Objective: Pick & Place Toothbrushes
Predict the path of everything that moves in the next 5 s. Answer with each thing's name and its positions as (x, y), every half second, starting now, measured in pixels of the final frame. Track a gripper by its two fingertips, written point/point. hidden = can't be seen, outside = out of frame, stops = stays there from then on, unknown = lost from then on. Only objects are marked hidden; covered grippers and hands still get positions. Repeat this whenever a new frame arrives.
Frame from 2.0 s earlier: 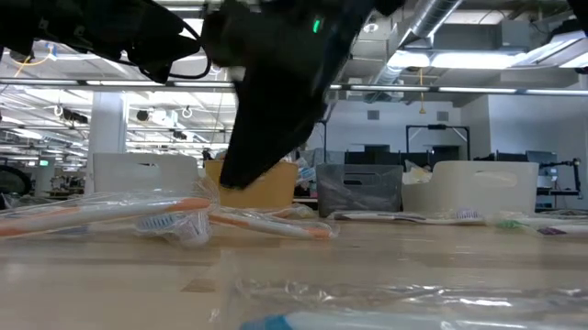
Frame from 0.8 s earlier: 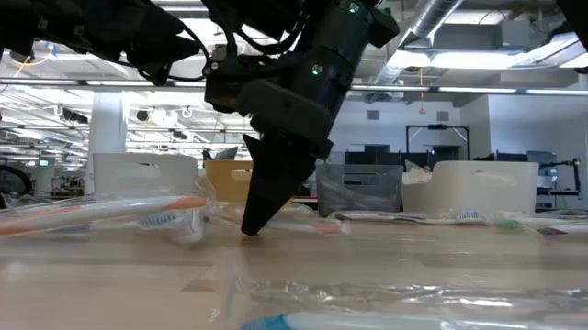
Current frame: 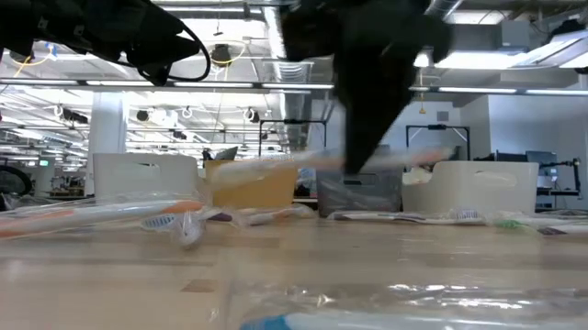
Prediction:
wrapped orange and white toothbrush: (329, 164) (396, 101) (464, 39) (487, 88) (478, 137) (475, 159) (474, 164) stops
robot's right gripper: (353, 171)/(352, 171) (473, 57)/(471, 58) (468, 46)/(469, 47) (487, 96)/(489, 96) (477, 143)/(480, 143) (477, 171)/(480, 171) (474, 171)/(478, 171) stops

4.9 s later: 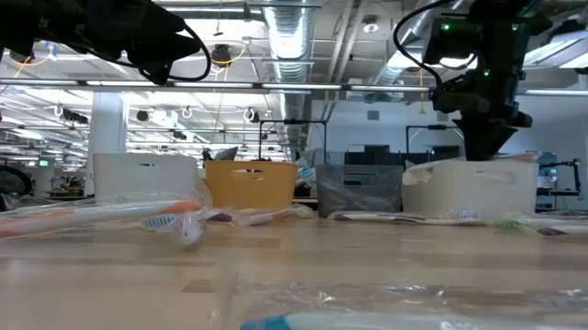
wrapped orange and white toothbrush: (474, 164) (473, 166) (472, 167) (471, 177) (470, 190) stops
robot's left gripper: (199, 45)/(184, 28) (199, 45)/(184, 28) (199, 45)/(184, 28) (199, 45)/(184, 28) (198, 47)/(184, 30) (198, 47)/(184, 30) (198, 47)/(184, 30) (198, 48)/(183, 31) (190, 71)/(175, 55) (183, 65)/(166, 43) (164, 31)/outside
robot's right gripper: (472, 171)/(476, 171) (468, 170)/(476, 170) (465, 169)/(474, 168) (450, 168)/(460, 167) (450, 206)/(459, 201) (445, 169)/(454, 168) (440, 123)/(443, 125) (432, 109)/(429, 114) (393, 104)/(389, 108) (386, 99)/(383, 104) (376, 83)/(372, 88)

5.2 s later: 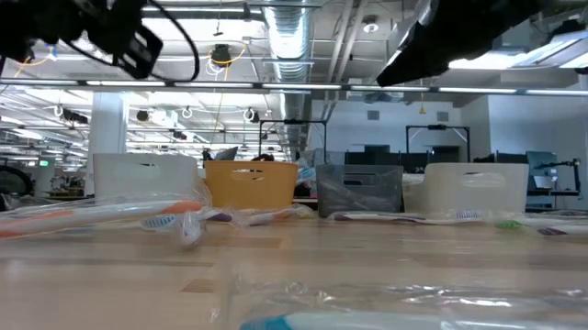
wrapped blue and white toothbrush: (73, 226) (73, 226) (73, 226) (73, 226) (73, 226) (73, 226) (75, 226) (78, 226) (75, 226) (73, 159) (97, 124)
robot's left gripper: outside outside outside (95, 144)/(61, 131) (98, 201)/(68, 196) (107, 207)/(69, 203) (98, 229)/(63, 233) (89, 236)/(77, 237) (76, 235)/(73, 235) (75, 167)/(73, 166) (110, 123)/(109, 122)
robot's right gripper: (384, 79)/(378, 85) (358, 64)/(353, 70) (343, 15)/(335, 19) (346, 25)/(339, 31) stops

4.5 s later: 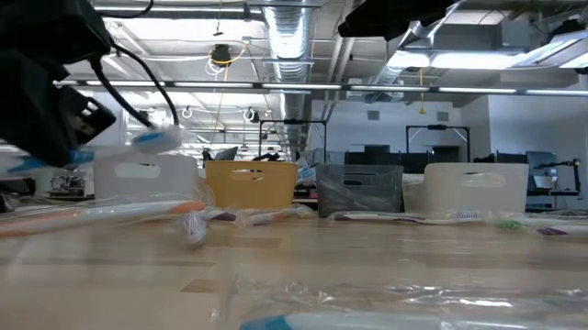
wrapped blue and white toothbrush: (73, 159) (97, 124) (121, 89) (145, 60) (156, 58) (167, 55) (172, 52) (173, 51) (174, 51) (187, 59) (198, 66)
robot's left gripper: (75, 167)/(73, 166) (110, 123)/(109, 122) (135, 72)/(134, 71) (160, 61)/(158, 59) (174, 57)/(173, 55) (186, 51)/(185, 50) (190, 48)/(190, 46) (192, 46)/(192, 45) (192, 46)/(192, 45) (203, 54)/(204, 53) (217, 65)/(218, 64)

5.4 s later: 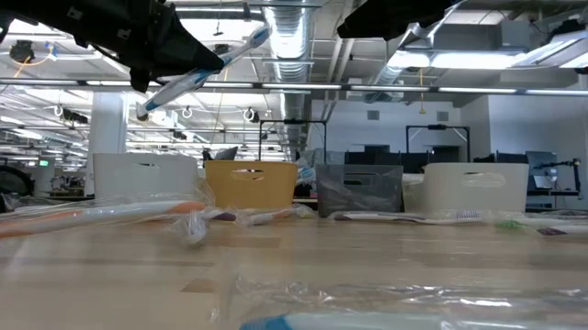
wrapped blue and white toothbrush: (205, 72) (216, 78) (229, 87) (238, 92) (244, 95) (260, 100) (271, 121) (268, 140) (265, 149) (263, 154) (263, 158)
robot's left gripper: (221, 66)/(221, 65) (231, 74)/(231, 73) (239, 83)/(239, 82) (249, 92)/(249, 91) (252, 93)/(252, 92) (262, 94)/(262, 94) (276, 118)/(277, 117) (277, 137)/(278, 136) (269, 149)/(270, 149) (267, 153)/(268, 153) (266, 154)/(268, 153)
robot's right gripper: (347, 27)/(340, 34) (347, 27)/(340, 34) (347, 27)/(340, 34) (341, 50)/(335, 55) (316, 71)/(311, 73) stops

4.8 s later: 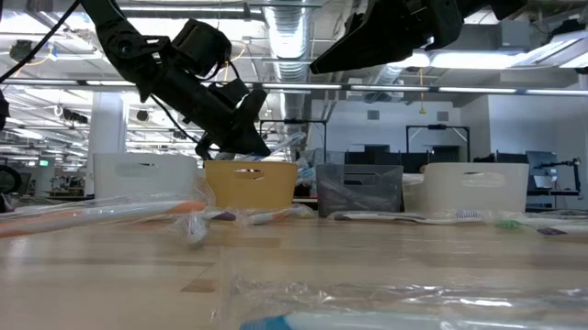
wrapped blue and white toothbrush: (263, 155) (263, 163) (263, 171) (263, 176) stops
robot's left gripper: (267, 154)/(268, 153) (266, 154)/(268, 153) (263, 172)/(268, 170) (263, 164)/(272, 159) (268, 114)/(277, 104) (258, 7)/outside outside (146, 52)/(113, 20) (113, 110)/(68, 75) (143, 182)/(94, 155) (152, 187)/(103, 154)
robot's right gripper: (317, 69)/(312, 70) (317, 69)/(312, 70) (317, 69)/(312, 70) (319, 71)/(314, 72) (323, 77)/(317, 78) (338, 16)/(329, 21) (343, 11)/(332, 16) (339, 7)/(329, 10) (324, 21)/(317, 22) (325, 17)/(319, 20) (329, 8)/(322, 14)

